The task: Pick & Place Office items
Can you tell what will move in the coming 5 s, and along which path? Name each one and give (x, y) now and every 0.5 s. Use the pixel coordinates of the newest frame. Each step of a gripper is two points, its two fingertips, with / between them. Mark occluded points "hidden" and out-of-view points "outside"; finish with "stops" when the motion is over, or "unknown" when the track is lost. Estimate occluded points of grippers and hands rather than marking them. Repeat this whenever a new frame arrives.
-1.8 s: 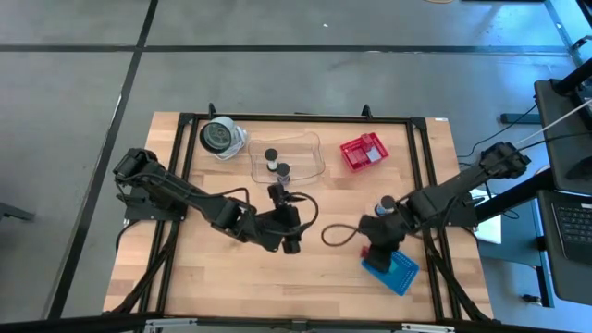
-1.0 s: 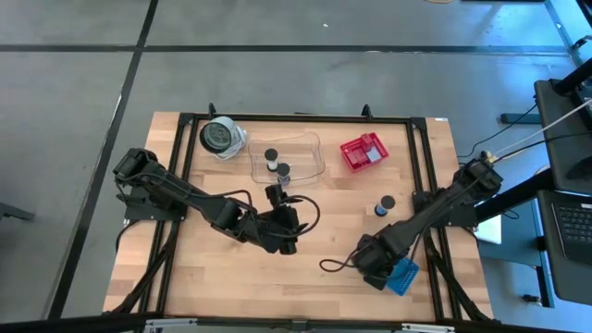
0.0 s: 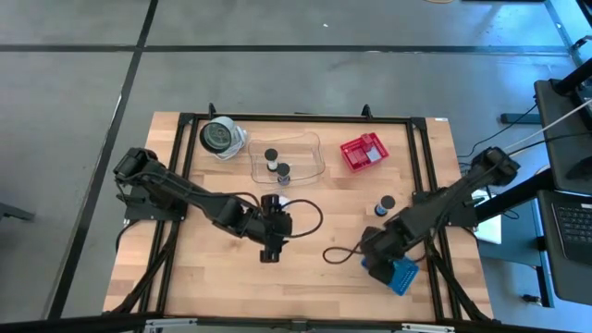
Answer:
small white box: (282, 203) (282, 203) (282, 203) (281, 203) (278, 206) hidden hidden hidden (279, 211) (281, 212) (287, 218)
robot's left gripper: (288, 220)/(288, 241) (280, 226)/(276, 246) (286, 203)/(283, 220) (289, 194)/(286, 209) (286, 204)/(282, 220) (285, 201)/(280, 216) (288, 194)/(283, 208) (284, 201)/(281, 216) (280, 208)/(278, 220) (282, 210)/(282, 219) (296, 211)/(296, 220)
robot's right gripper: (382, 272)/(389, 257) (336, 231)/(341, 214) (334, 229)/(337, 210) (334, 227)/(337, 208) (333, 223)/(337, 204) (333, 223)/(337, 204) (333, 222)/(337, 204) (333, 222)/(337, 204) (333, 223)/(337, 204) (334, 223)/(337, 205) (335, 228)/(336, 207)

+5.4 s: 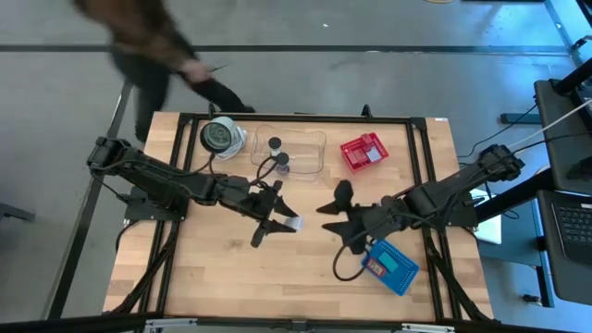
small white box: (293, 223) (293, 227) (294, 229) (293, 230) (294, 231) (302, 230) hidden hidden hidden (364, 205) hidden
robot's left gripper: (300, 220)/(297, 230) (299, 225)/(295, 235) (299, 226)/(294, 236) (299, 225)/(294, 235) (299, 225)/(294, 237) (301, 210)/(293, 229) (291, 184)/(287, 202) (287, 191)/(283, 209) (286, 196)/(282, 215) (283, 188)/(283, 206) (281, 178)/(284, 196)
robot's right gripper: (323, 226)/(317, 210) (303, 232)/(297, 218) (297, 236)/(291, 223) (294, 236)/(289, 227) (293, 235)/(290, 229) (296, 236)/(294, 230) (334, 192)/(335, 186) (369, 147)/(371, 142) (365, 152)/(367, 148) (363, 202)/(364, 198) (383, 238)/(385, 234)

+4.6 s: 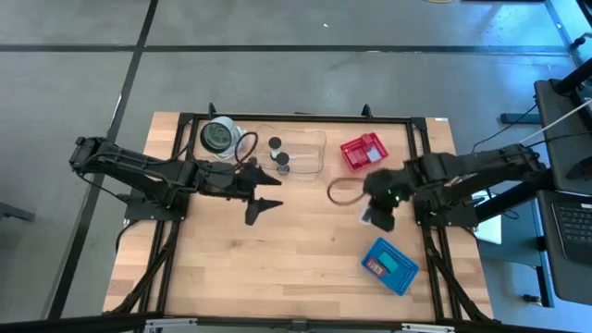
small white box: (367, 216) hidden hidden hidden hidden (382, 265) stops
robot's right gripper: (367, 211)/(368, 207) (388, 244)/(389, 240) (388, 266)/(390, 262) (386, 268)/(388, 263) (385, 271)/(389, 258) (394, 277)/(397, 264) (364, 225)/(368, 214) (364, 216)/(372, 202) (378, 210)/(394, 195) (378, 210)/(390, 198) (380, 210)/(388, 201)

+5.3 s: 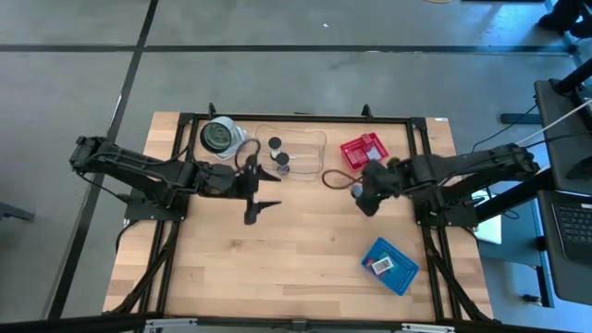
clear bottle with blue contents: (364, 189) (333, 173) (314, 164) (311, 167) (311, 168) (311, 169) (311, 169) (311, 166) (309, 144) (299, 136) (296, 148)
robot's left gripper: (282, 182)/(282, 202) (296, 177)/(297, 194) (300, 171)/(305, 185) (299, 158)/(306, 173) (301, 159)/(306, 174) (301, 160)/(306, 172) (301, 162)/(306, 175) (301, 162)/(306, 175) (297, 140)/(302, 153) (283, 126)/(292, 136) (284, 146)/(292, 154)
robot's right gripper: (364, 194)/(372, 184) (330, 167)/(336, 155) (323, 171)/(328, 158) (323, 172)/(327, 158) (322, 174)/(326, 160) (322, 174)/(326, 160) (322, 175)/(326, 159) (324, 172)/(330, 151) (351, 150)/(359, 129) (354, 152)/(364, 132) (354, 152)/(364, 133)

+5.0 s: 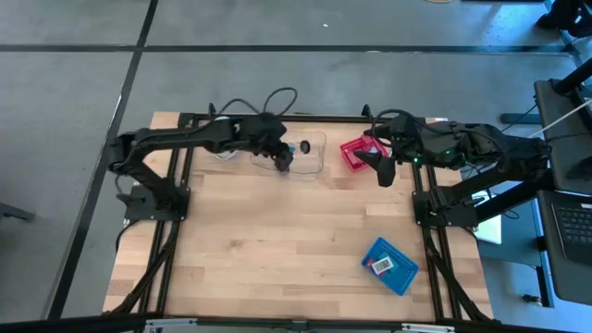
clear bottle with blue contents: (296, 148) (294, 150) hidden hidden hidden (305, 156) stops
robot's left gripper: (284, 146)/(292, 154) (289, 144)/(296, 153) (285, 148)/(292, 157) (285, 148)/(292, 157) (286, 147)/(293, 157) (287, 144)/(295, 155) (282, 132)/(287, 142) (209, 125)/(218, 133) (193, 144)/(199, 150) (233, 178)/(234, 188) (243, 186)/(243, 195)
robot's right gripper: (354, 152)/(364, 133) (355, 153)/(365, 135) (358, 155)/(367, 138) (358, 154)/(369, 136) (358, 154)/(369, 136) (359, 154)/(369, 137) (361, 154)/(372, 134) (372, 169)/(383, 152) (370, 179)/(381, 165) (362, 183)/(371, 167) (349, 198)/(354, 179)

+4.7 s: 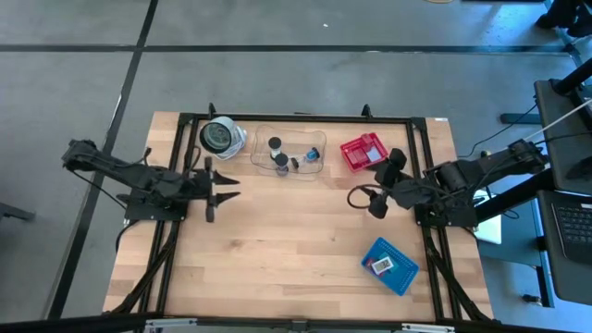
robot's left gripper: (240, 183)/(241, 193) (243, 183)/(244, 192) (240, 175)/(243, 183) (233, 163)/(238, 171) (234, 164)/(238, 171) (236, 168)/(240, 176) (229, 160)/(233, 168) (207, 136)/(211, 141) (195, 123)/(201, 126) (181, 115)/(188, 116) (171, 111)/(178, 111)
robot's right gripper: (358, 186)/(366, 168) (349, 201)/(353, 183) (357, 198)/(361, 181) (360, 198)/(364, 182) (360, 196)/(365, 181) (365, 182)/(373, 171) (371, 171)/(382, 162) (363, 186)/(370, 174) (362, 200)/(365, 186) (373, 174)/(376, 163) (388, 145)/(395, 138)

